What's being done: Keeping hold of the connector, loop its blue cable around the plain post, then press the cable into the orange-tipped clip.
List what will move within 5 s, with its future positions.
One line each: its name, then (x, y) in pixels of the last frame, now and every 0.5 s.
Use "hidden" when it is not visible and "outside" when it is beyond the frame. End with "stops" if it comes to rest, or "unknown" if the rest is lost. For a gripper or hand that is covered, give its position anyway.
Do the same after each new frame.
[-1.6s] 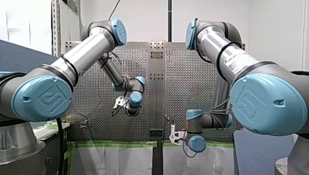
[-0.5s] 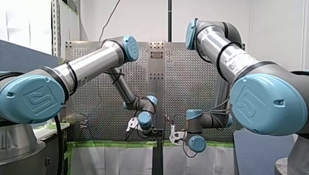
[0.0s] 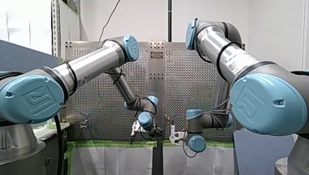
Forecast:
robot's left gripper: (155, 134) (157, 134) (157, 133) (159, 132) (157, 127) (154, 126) (158, 120) (157, 123) (159, 121) (157, 122) (153, 121)
robot's right gripper: (185, 134) (185, 134) (186, 134) (187, 134) (188, 133) (189, 122) (189, 124) (191, 120) (194, 119) (203, 117) (206, 115)

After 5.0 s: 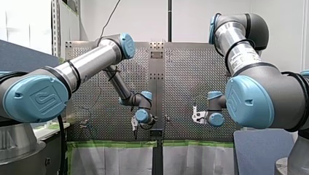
robot's left gripper: (153, 121) (153, 119) (153, 118) (153, 118) (153, 122) (153, 117) (154, 126) (159, 124) (160, 120) stops

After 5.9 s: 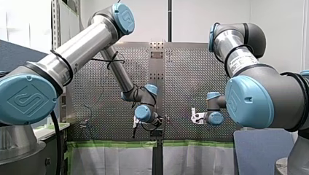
robot's left gripper: (160, 122) (157, 114) (152, 105) (148, 95) (143, 86) (138, 87) (132, 106) (126, 121) stops
robot's right gripper: (203, 117) (203, 117) (202, 118) (202, 118) (203, 116) (204, 105) (205, 99) stops

